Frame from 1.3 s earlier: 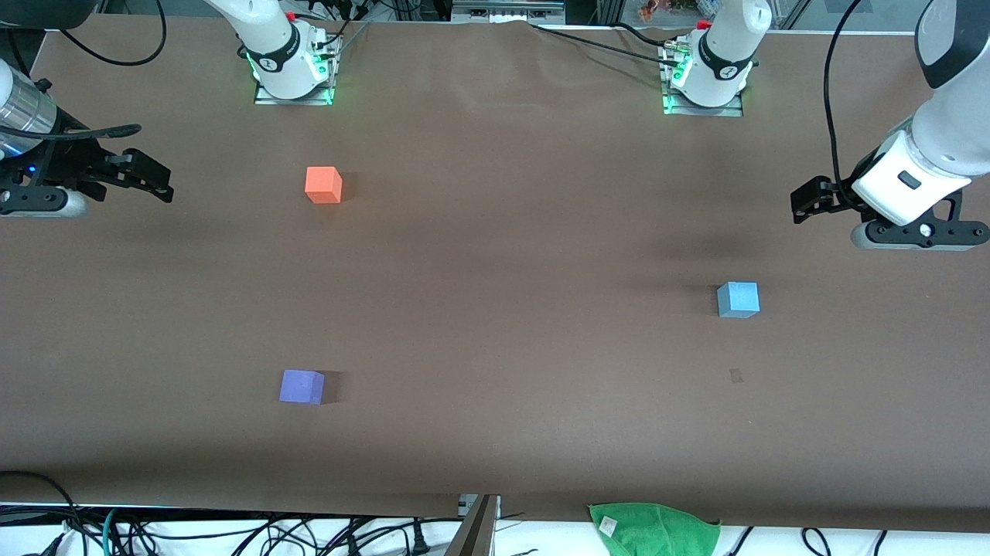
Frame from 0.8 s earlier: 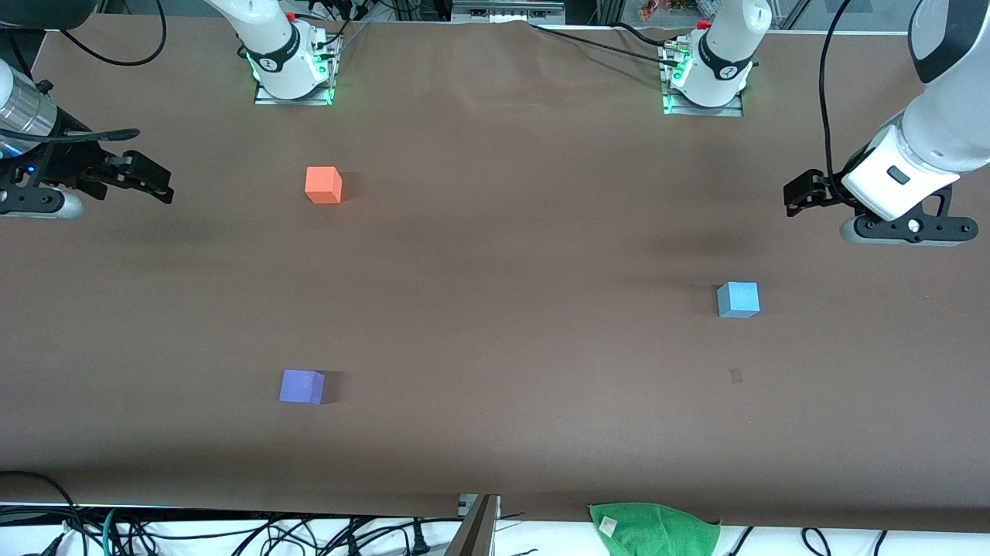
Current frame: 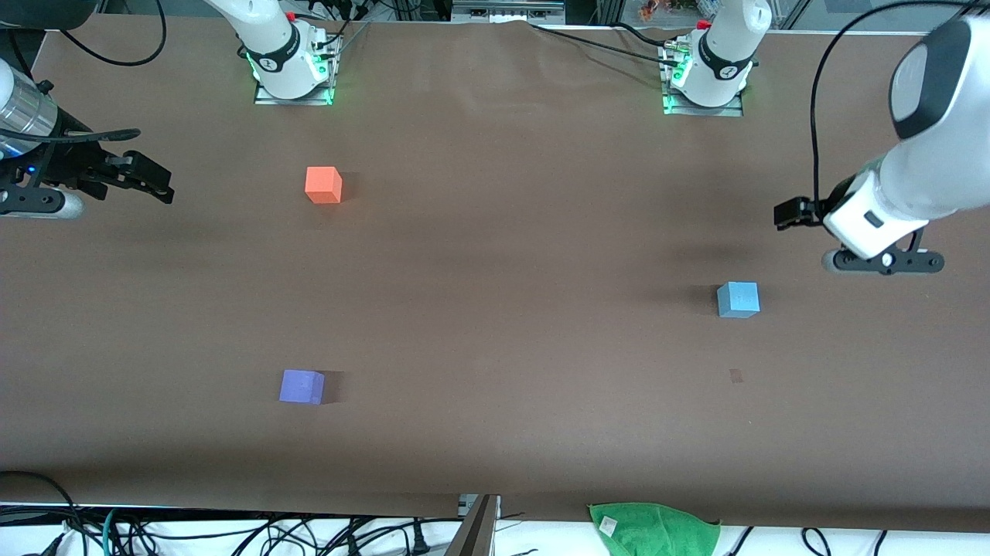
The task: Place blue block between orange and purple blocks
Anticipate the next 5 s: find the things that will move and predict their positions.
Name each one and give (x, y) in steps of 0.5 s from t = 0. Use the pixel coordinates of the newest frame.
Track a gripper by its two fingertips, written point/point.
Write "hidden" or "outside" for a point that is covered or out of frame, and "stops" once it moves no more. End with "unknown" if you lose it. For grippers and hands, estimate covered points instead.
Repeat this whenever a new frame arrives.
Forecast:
light blue block: (738, 300) (738, 300) (738, 300) (734, 303) (730, 307) hidden hidden hidden (504, 286) stops
robot's left gripper: (781, 223)/(840, 225) (746, 303)/(794, 304) (721, 306)/(763, 309) (722, 298)/(763, 303) (724, 301)/(749, 305) (658, 299)/(684, 306) (523, 279)/(549, 282) (488, 285)/(524, 285) (508, 261)/(556, 258) (677, 263)/(735, 251) (787, 238)/(850, 242)
robot's right gripper: (108, 195)/(169, 198) (109, 190)/(169, 194) (110, 188)/(169, 193) (110, 188)/(169, 193) (109, 188)/(169, 193) (107, 191)/(166, 196) (106, 195)/(165, 201) (115, 213)/(171, 219) (146, 218)/(200, 223) (268, 238)/(318, 241) (425, 263)/(468, 269)

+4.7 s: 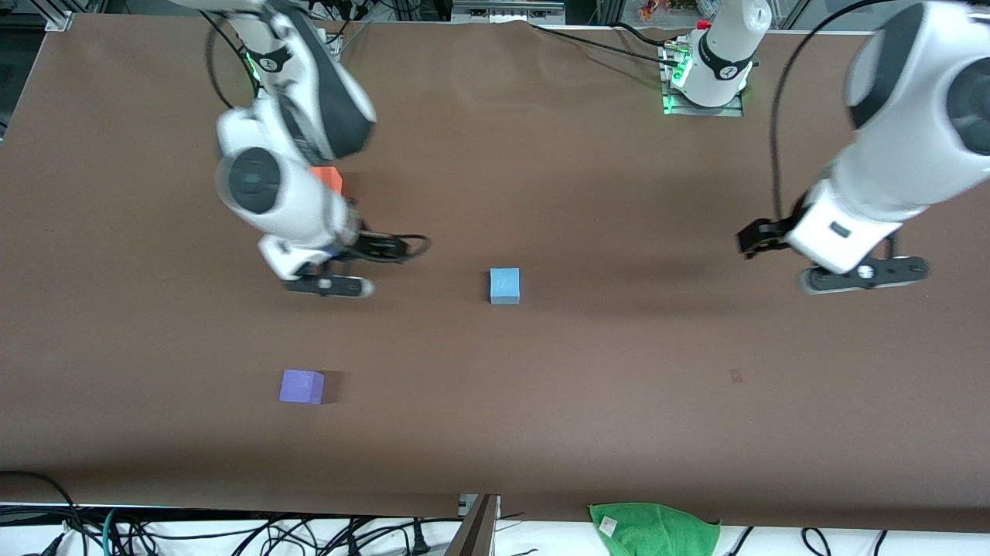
light blue block: (504, 286) (504, 286) (504, 286) (504, 286) (504, 286) (444, 307) (352, 291) (317, 277) stops
robot's left gripper: (748, 251)/(810, 245) (802, 223)/(864, 230) (801, 203)/(861, 209) (801, 205)/(862, 210) (819, 209)/(880, 210) (813, 205)/(874, 207) (807, 206)/(868, 209) stops
robot's right gripper: (349, 255)/(396, 259) (461, 270)/(502, 278) (475, 287)/(516, 294) (484, 285)/(524, 289) (489, 290)/(518, 292) (427, 312)/(453, 313) (322, 294)/(348, 293) (309, 273)/(333, 274) (300, 276)/(325, 277) (284, 284)/(325, 286) (257, 257)/(307, 259)

